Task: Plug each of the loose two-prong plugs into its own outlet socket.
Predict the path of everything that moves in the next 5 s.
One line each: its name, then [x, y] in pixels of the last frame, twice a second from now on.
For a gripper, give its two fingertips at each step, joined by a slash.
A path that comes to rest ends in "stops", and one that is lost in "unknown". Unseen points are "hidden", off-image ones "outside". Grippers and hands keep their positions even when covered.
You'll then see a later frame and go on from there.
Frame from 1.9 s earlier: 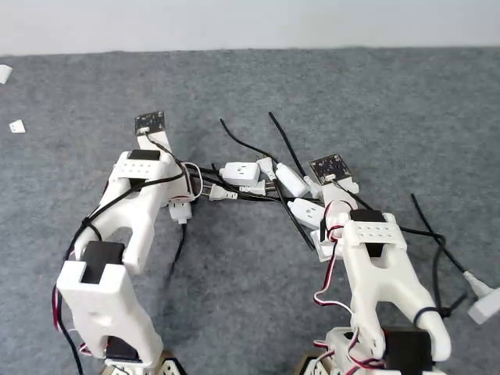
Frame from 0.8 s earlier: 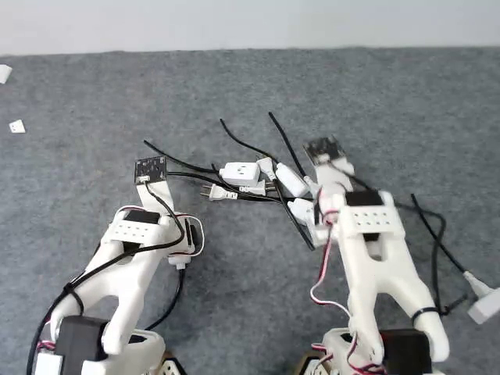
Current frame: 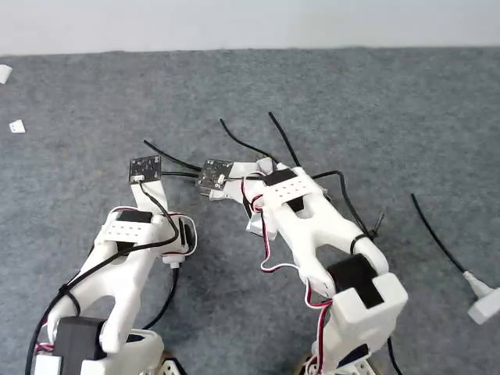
white two-prong plug with black cord: [221, 193] [223, 195] [225, 196] [225, 196] [225, 196] [224, 198] [234, 217] [261, 249] [276, 260] stops
white outlet socket with black cord: hidden hidden hidden [334, 208] [334, 208] [334, 208] [346, 215] [371, 225] [380, 223] stops
white outlet socket with black cord: [292, 180] hidden [302, 170] [302, 170] [302, 170] [302, 170] [302, 170] [302, 170] hidden hidden [302, 170]
white two-prong plug with black cord: [316, 189] hidden hidden [336, 178] stops
right gripper: [255, 217]/[259, 208] [290, 198]/[298, 191] [308, 193]/[317, 188] [249, 198]/[255, 189] [230, 202]/[234, 186] [227, 205]/[229, 188] [237, 223]/[235, 210] [264, 255]/[258, 242] [282, 263]/[279, 252] [286, 259]/[294, 252] [289, 254]/[308, 252]

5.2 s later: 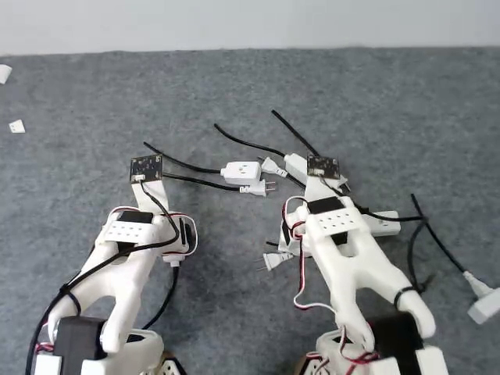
white two-prong plug with black cord: [275, 260] [273, 261] [265, 263] [260, 263] [267, 267] [279, 273] [283, 278] [282, 283] [280, 287] stops
left gripper: [159, 240]/[187, 237] [159, 240]/[187, 237] [159, 240]/[187, 237] [159, 240]/[187, 237] [159, 240]/[187, 237] [159, 240]/[187, 237] [159, 240]/[187, 237] [159, 240]/[187, 237] [159, 240]/[187, 237] [157, 239]/[191, 237] [145, 242]/[183, 241]
right gripper: [291, 252]/[314, 252] [292, 253]/[315, 255] [279, 252]/[302, 253] [260, 250]/[284, 251] [264, 254]/[287, 253] [280, 259]/[302, 258] [282, 262]/[303, 257] [275, 261]/[294, 252] [269, 261]/[285, 248] [272, 259]/[290, 247] [274, 263]/[291, 252]

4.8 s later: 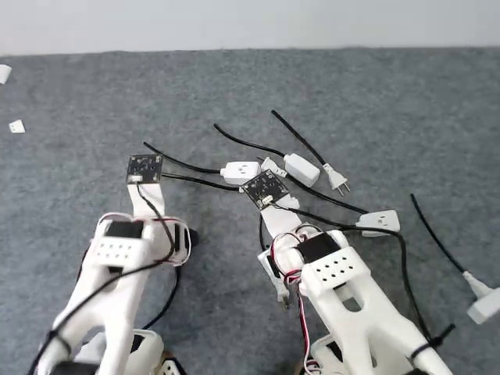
left gripper: [154, 237]/[194, 237] [130, 249]/[167, 247] [132, 244]/[168, 241] [133, 239]/[168, 236] [130, 240]/[162, 235] [122, 240]/[149, 234] [119, 238]/[144, 234] stops
right gripper: [273, 262]/[291, 250] [274, 266]/[291, 254] [269, 274]/[286, 261] [264, 283]/[280, 269] [267, 279]/[284, 266] [274, 271]/[292, 259] [282, 271]/[300, 260] [284, 274]/[302, 263] [280, 275]/[299, 265] [279, 280]/[297, 269] [280, 287]/[298, 277]

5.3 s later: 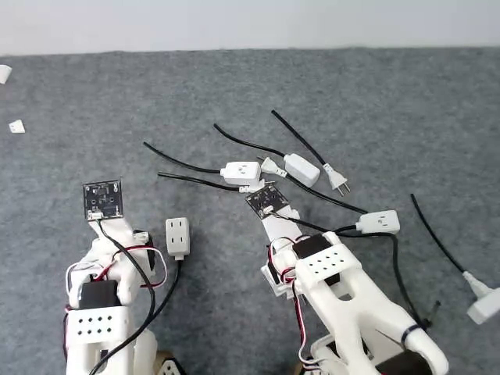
white two-prong plug with black cord: [289, 289] [289, 289] [283, 270] hidden hidden hidden hidden hidden hidden [223, 263] [223, 263]
left gripper: [122, 241]/[145, 237] [122, 241]/[145, 237] [123, 243]/[147, 240] [131, 241]/[154, 252] [137, 254]/[158, 272] [126, 247]/[148, 257] [114, 241]/[138, 242] [107, 235]/[131, 235] stops
right gripper: [280, 287]/[298, 277] [281, 289]/[296, 280] [274, 266]/[288, 259] [198, 267]/[209, 257] [194, 266]/[205, 255] [194, 262]/[206, 253] [195, 258]/[207, 250] [209, 254]/[222, 246] [215, 254]/[228, 246] [215, 259]/[228, 252] [214, 262]/[229, 254]

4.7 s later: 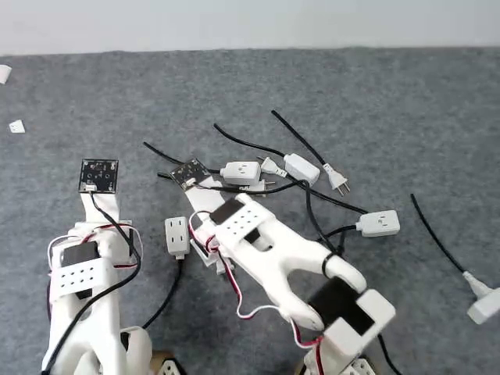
white two-prong plug with black cord: [223, 263] [223, 263] [223, 263] [223, 263] [230, 261] [236, 257] hidden hidden hidden [180, 219] [169, 210]
left gripper: [105, 233]/[128, 233] [105, 233]/[129, 233] [105, 233]/[129, 233] [105, 233]/[129, 233] [105, 233]/[129, 233] [109, 232]/[133, 233] [121, 238]/[143, 246] [125, 248]/[145, 260] [110, 242]/[130, 247] [94, 237]/[115, 234] [91, 234]/[112, 230]
right gripper: [215, 262]/[228, 255] [214, 262]/[229, 254] [214, 262]/[230, 253] [216, 262]/[229, 255] [223, 260]/[236, 252] [221, 254]/[234, 246] [204, 260]/[216, 250] [188, 264]/[200, 254] [181, 245]/[194, 235] [175, 225]/[188, 216] [162, 210]/[176, 203]

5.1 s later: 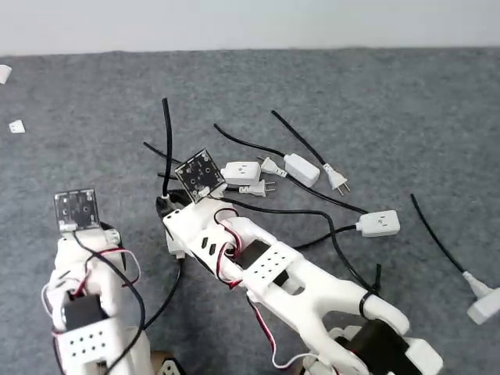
white outlet socket with black cord: [177, 237] [177, 237] [178, 236] [178, 239] [179, 244] [179, 244] [178, 244] [178, 244] [179, 244] [179, 248] [177, 254]
white two-prong plug with black cord: [166, 208] [166, 209] [172, 205] [174, 212] [178, 217] [184, 213] [190, 219] [189, 218] [187, 217] [183, 224] [177, 236]
right gripper: [159, 208]/[173, 201] [159, 210]/[173, 202] [165, 206]/[179, 199] [166, 213]/[180, 205] [169, 218]/[183, 209] [176, 214]/[190, 207] [182, 219]/[197, 214] [181, 218]/[196, 214] [179, 217]/[194, 212] [175, 225]/[190, 219] [170, 238]/[184, 230]

